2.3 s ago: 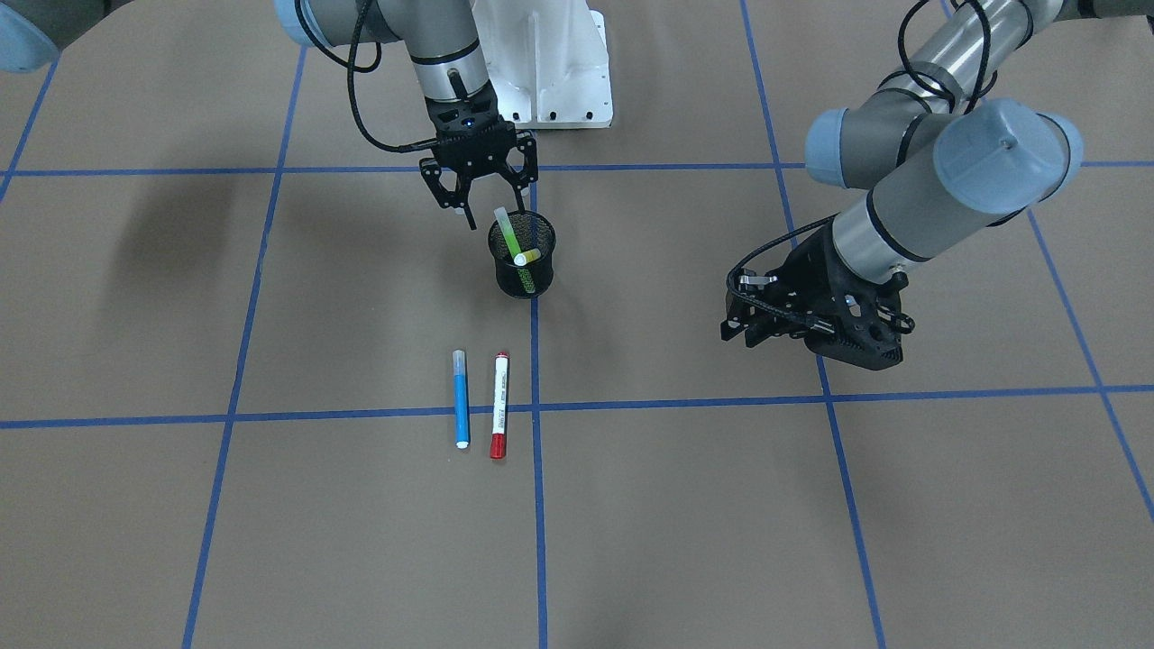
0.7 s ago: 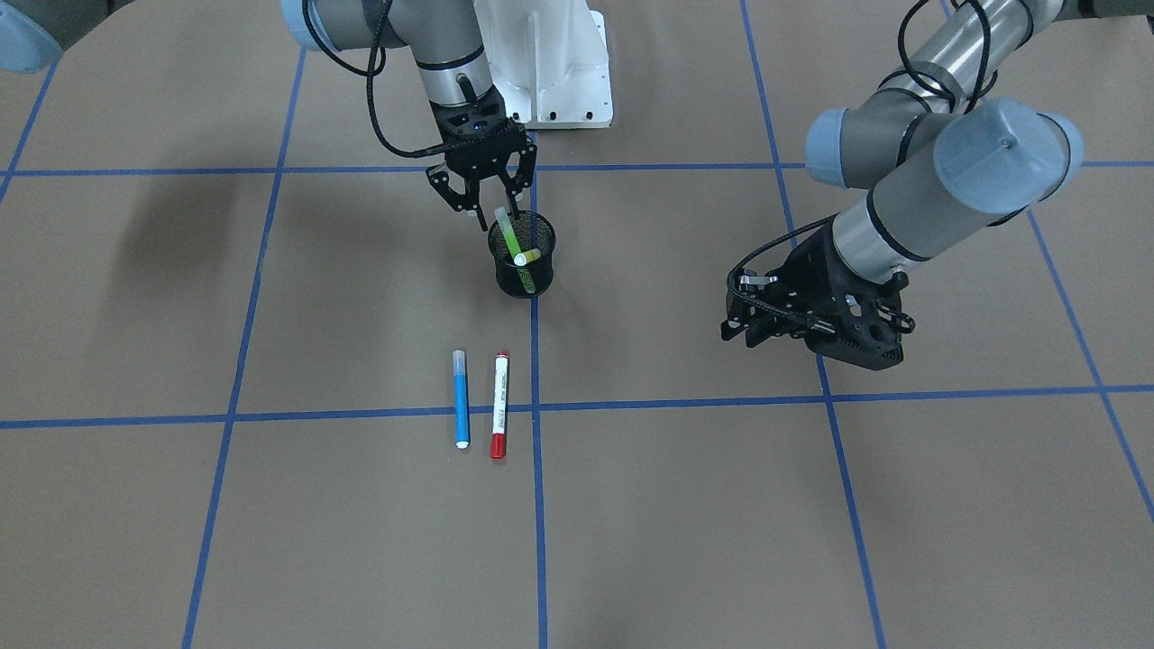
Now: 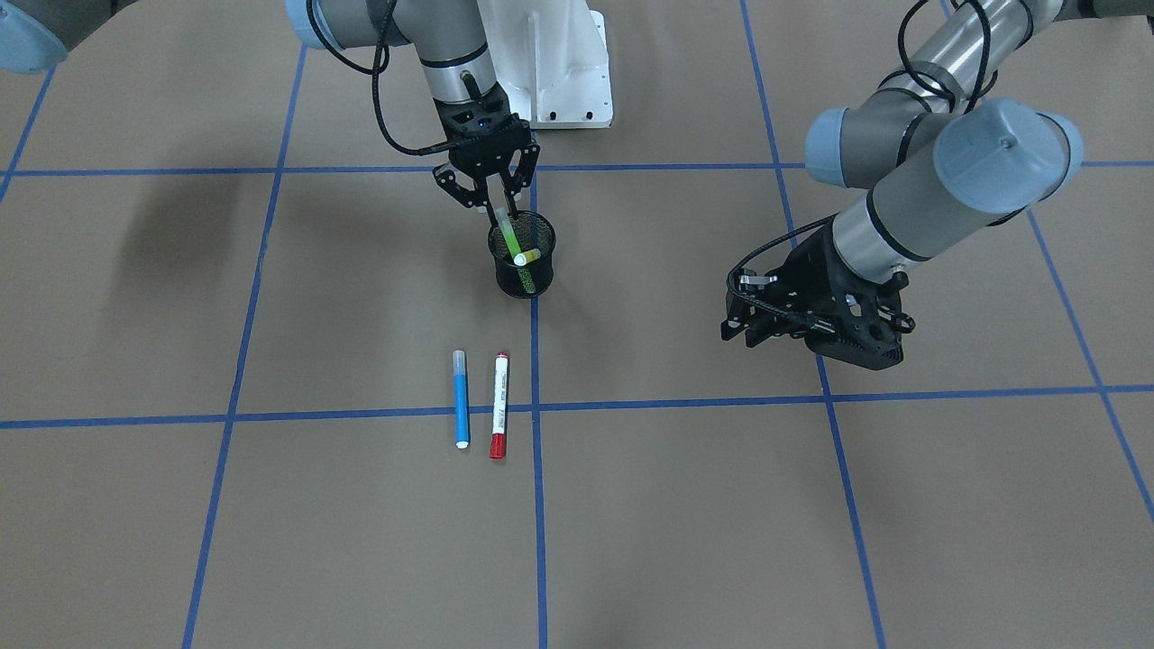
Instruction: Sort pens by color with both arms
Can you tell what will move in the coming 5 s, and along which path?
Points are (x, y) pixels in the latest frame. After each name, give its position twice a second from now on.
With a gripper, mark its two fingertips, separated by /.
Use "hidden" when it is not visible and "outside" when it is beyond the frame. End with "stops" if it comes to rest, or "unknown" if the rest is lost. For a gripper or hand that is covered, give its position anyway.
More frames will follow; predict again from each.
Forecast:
green marker: (516, 252) (517, 251) (514, 248) (510, 244) (505, 244) (497, 253) (489, 262) (502, 308) (524, 383) (538, 415) (545, 413)
black mesh pen cup: (523, 254) (523, 254) (525, 259) (527, 266) (528, 271) stops
robot's left gripper: (745, 341)/(722, 334) (744, 340)/(722, 334) (744, 340)/(722, 333) (743, 340)/(721, 333) (741, 340)/(718, 333) (738, 341)/(715, 334) (735, 340)/(712, 333) (725, 328)/(702, 320) (726, 310)/(703, 302) stops
robot's right gripper: (514, 221)/(494, 228) (511, 222)/(499, 227) (516, 218)/(505, 222) (512, 217)/(501, 221) (498, 218)/(486, 223) (481, 207)/(469, 213) (475, 219)/(462, 224) (512, 292)/(498, 296) (536, 372)/(521, 373) (540, 397)/(527, 399) (547, 385)/(533, 387)

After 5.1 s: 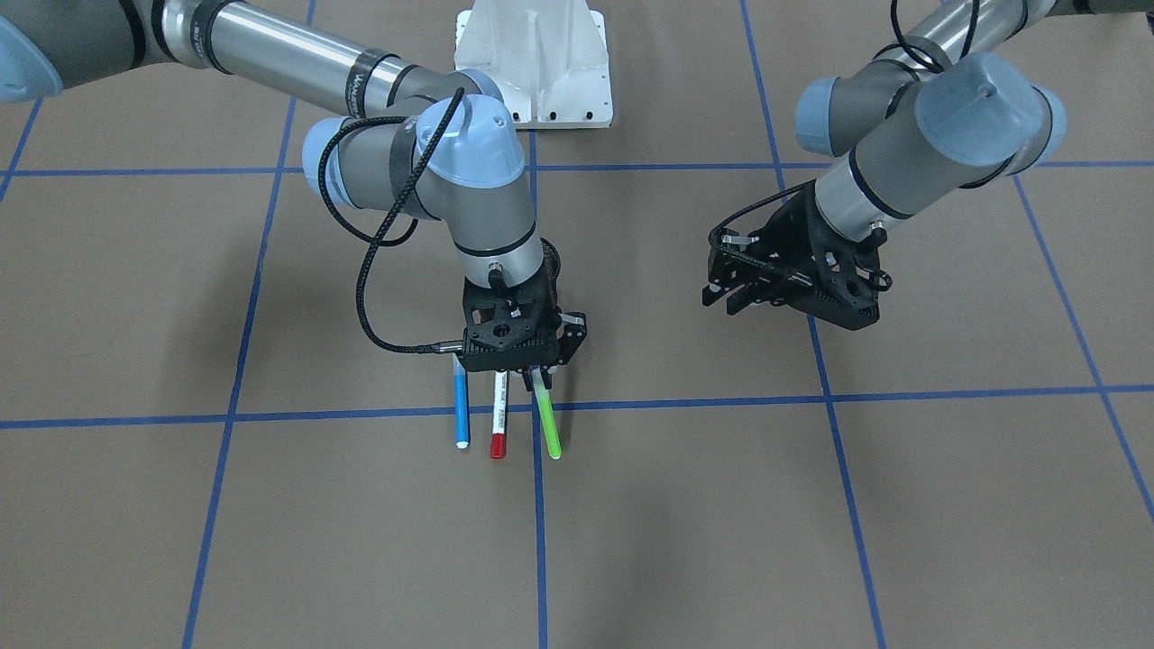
green marker: (546, 413) (529, 415) stops
robot's left gripper: (725, 308)/(702, 300) (697, 301)/(674, 292) (627, 287)/(605, 280) (565, 274)/(541, 270) (547, 283)/(523, 280) (547, 264)/(517, 262) (561, 244)/(523, 244) (550, 258)/(510, 258) (556, 274)/(517, 275) (551, 280)/(513, 281) (548, 287)/(510, 288)
robot's right gripper: (548, 383)/(533, 385) (511, 358)/(457, 367) (386, 357)/(326, 365) (312, 369)/(249, 368) (246, 384)/(181, 375) (238, 383)/(172, 374) stops

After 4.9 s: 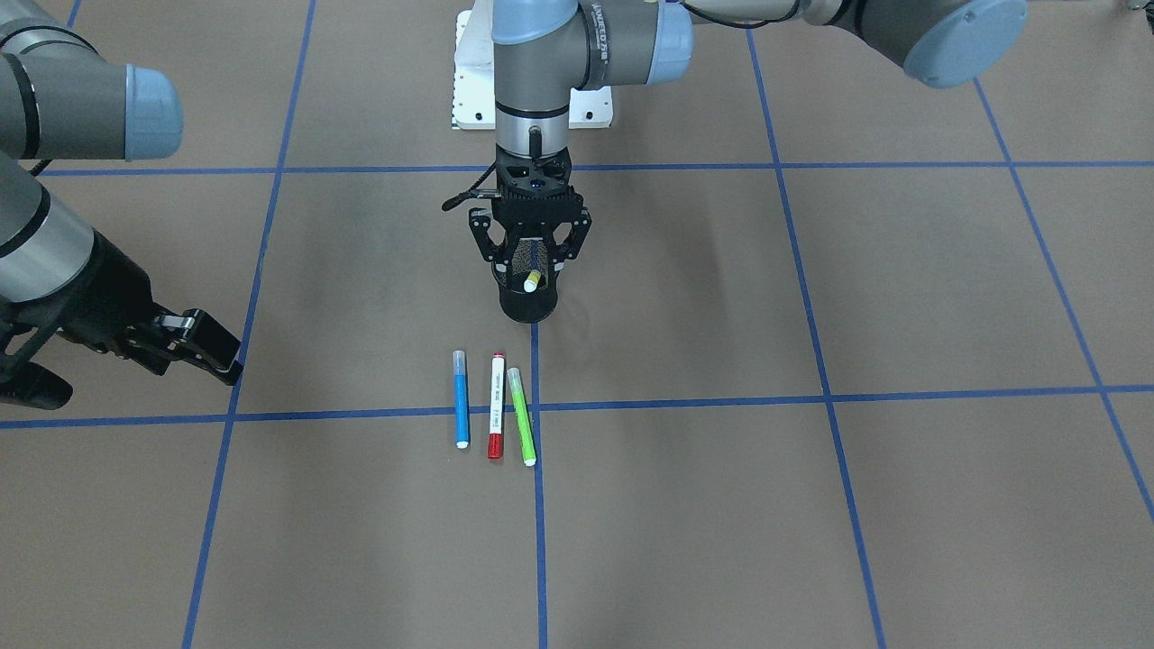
robot's left gripper: (547, 286)/(509, 287) (549, 294)/(514, 295) (547, 297)/(518, 298) (546, 300)/(523, 301) stops

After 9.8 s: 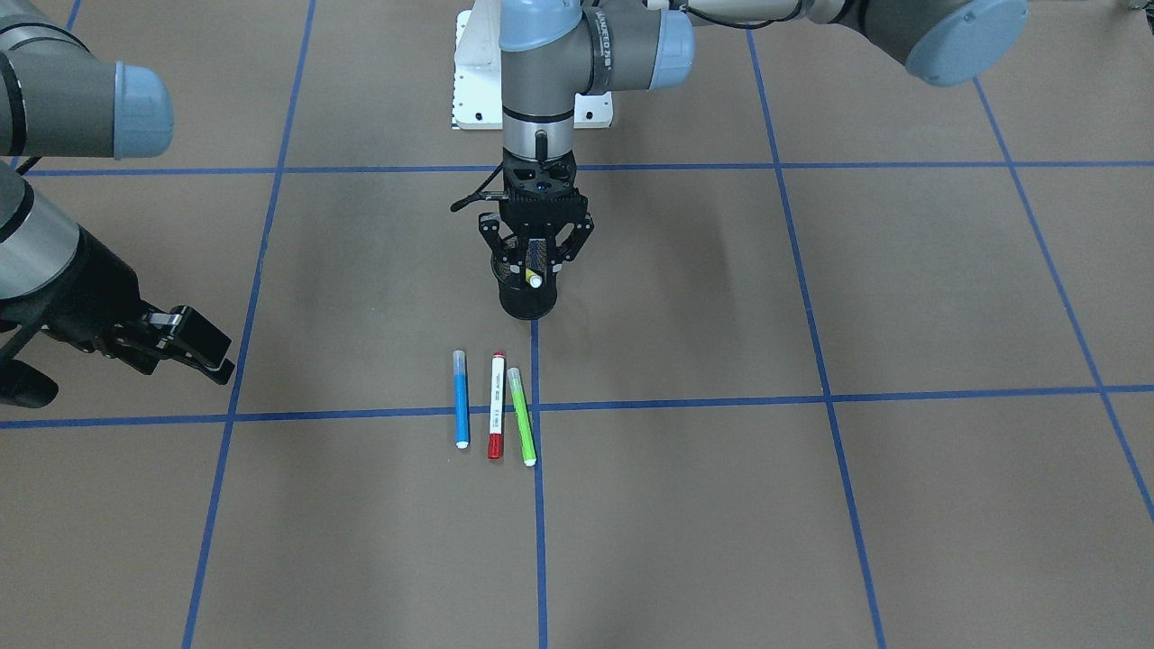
yellow marker: (532, 278) (529, 269) (526, 261) (541, 268) (566, 284) (571, 324) (575, 366) (579, 407) (576, 406) (565, 400) (560, 404)
robot's left gripper: (545, 288)/(524, 288) (538, 288)/(525, 288) (530, 274)/(516, 273) (548, 258)/(534, 257) (573, 290)/(557, 289) (589, 383)/(572, 383) (598, 429)/(583, 429) (597, 434)/(582, 435) (592, 430)/(577, 431) (582, 424)/(568, 425) (573, 414)/(557, 415)
robot's right gripper: (229, 377)/(159, 369) (229, 377)/(159, 369) (228, 377)/(158, 369) (228, 377)/(158, 369) (228, 376)/(158, 368) (229, 374)/(159, 366) (228, 372)/(157, 365) (227, 370)/(157, 363) (228, 369)/(154, 362) (225, 370)/(145, 364) (198, 372)/(115, 371)

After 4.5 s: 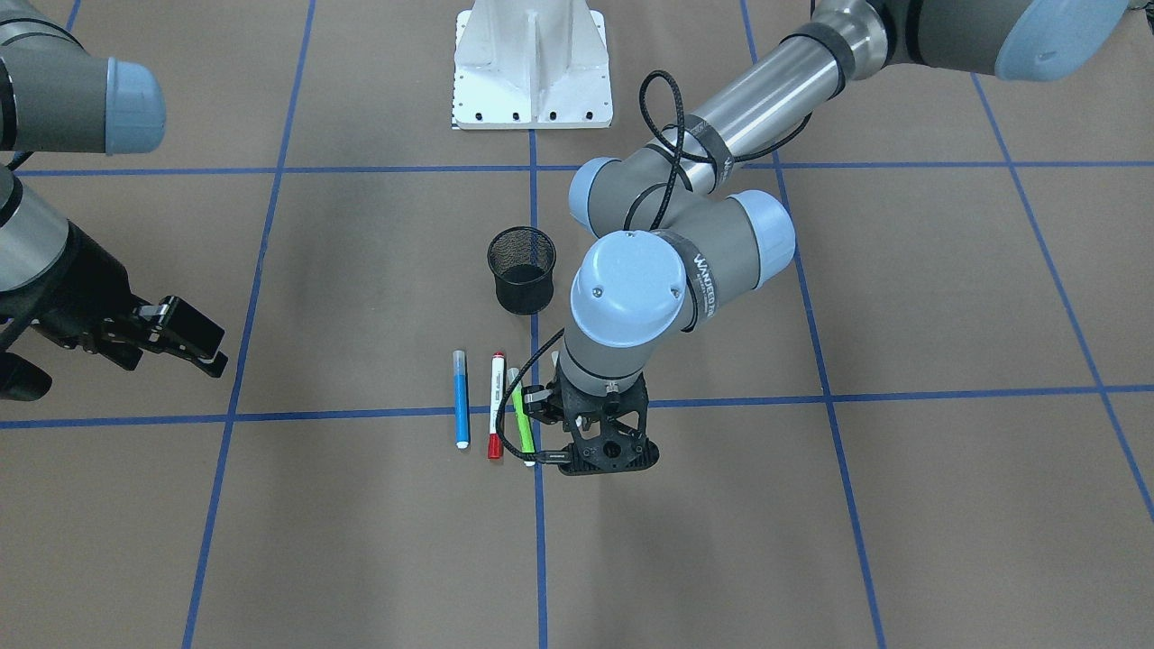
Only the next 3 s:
robot's left gripper: (582, 424)/(568, 425) (573, 414)/(556, 415) (576, 412)/(548, 413) (682, 437)/(635, 437) (937, 443)/(879, 433) outside/(1121, 353) outside
robot's right gripper: (224, 370)/(145, 364) (197, 372)/(114, 371) (191, 373)/(107, 373) (105, 392)/(18, 396) outside outside outside

